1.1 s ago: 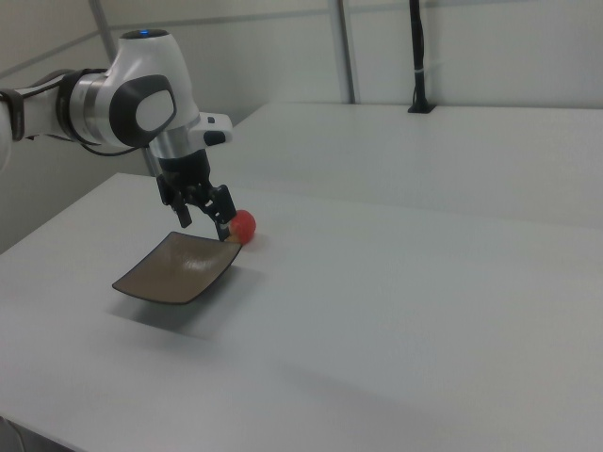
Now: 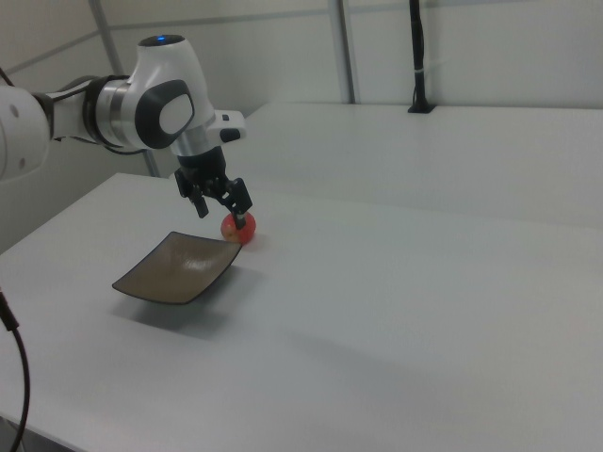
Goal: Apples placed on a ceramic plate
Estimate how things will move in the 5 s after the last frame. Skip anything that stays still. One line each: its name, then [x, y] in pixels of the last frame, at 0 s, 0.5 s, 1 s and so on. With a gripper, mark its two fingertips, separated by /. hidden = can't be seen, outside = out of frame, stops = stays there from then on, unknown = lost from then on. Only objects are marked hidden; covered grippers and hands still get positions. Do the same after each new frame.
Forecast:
red apple: [238, 228] [238, 228] [238, 228] [238, 228] [239, 228] [240, 229] [240, 227] [241, 215] [215, 204] [202, 216] [193, 235]
gripper: [241, 227]/[207, 217] [239, 200]/[207, 190] [241, 209]/[212, 198] [246, 215]/[218, 206] [250, 221]/[223, 212] [250, 224]/[223, 216] [250, 228]/[230, 223] [250, 216]/[230, 211] [231, 195]/[210, 190] [208, 222]/[179, 218] [208, 224]/[177, 220]

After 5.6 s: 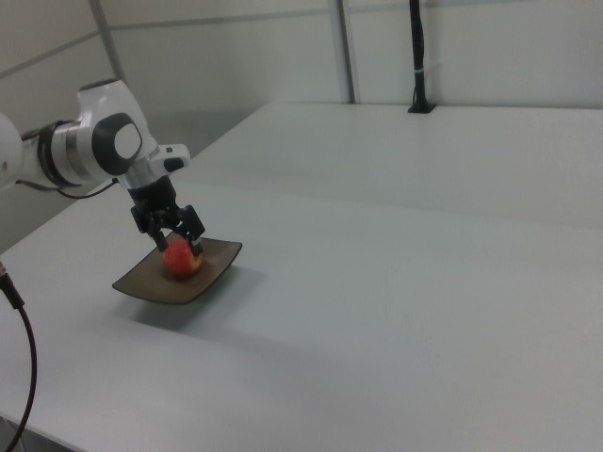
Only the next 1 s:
gripper: [198, 253]/[167, 249] [221, 240]/[185, 231] [232, 239]/[194, 228]

